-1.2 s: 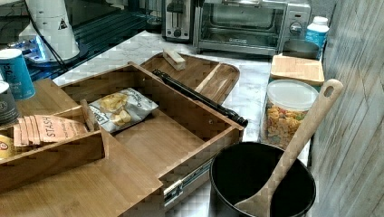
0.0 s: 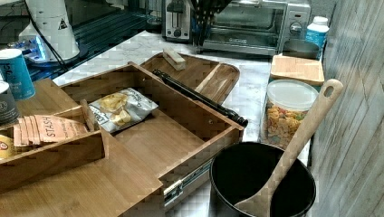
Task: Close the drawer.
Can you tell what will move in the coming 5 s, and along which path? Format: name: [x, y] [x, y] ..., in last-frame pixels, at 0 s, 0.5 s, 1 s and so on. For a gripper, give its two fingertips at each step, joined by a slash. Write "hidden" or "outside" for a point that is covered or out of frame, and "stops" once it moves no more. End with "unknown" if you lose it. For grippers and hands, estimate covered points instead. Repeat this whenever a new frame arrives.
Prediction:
wooden drawer with black handle: [150, 125] [150, 125] [150, 125] [150, 125] [150, 125] [150, 125] [130, 135] [106, 149] [82, 162] [72, 168] [72, 168]
black robot gripper: [197, 47]/[200, 48] [207, 62]/[211, 64] [217, 78]/[221, 79] [223, 91]/[228, 93] [218, 98]/[223, 100] [213, 104]/[218, 106] [193, 114]/[197, 116] [168, 125]/[173, 127] [144, 135]/[148, 138] [134, 140]/[139, 142] [134, 140]/[139, 142]

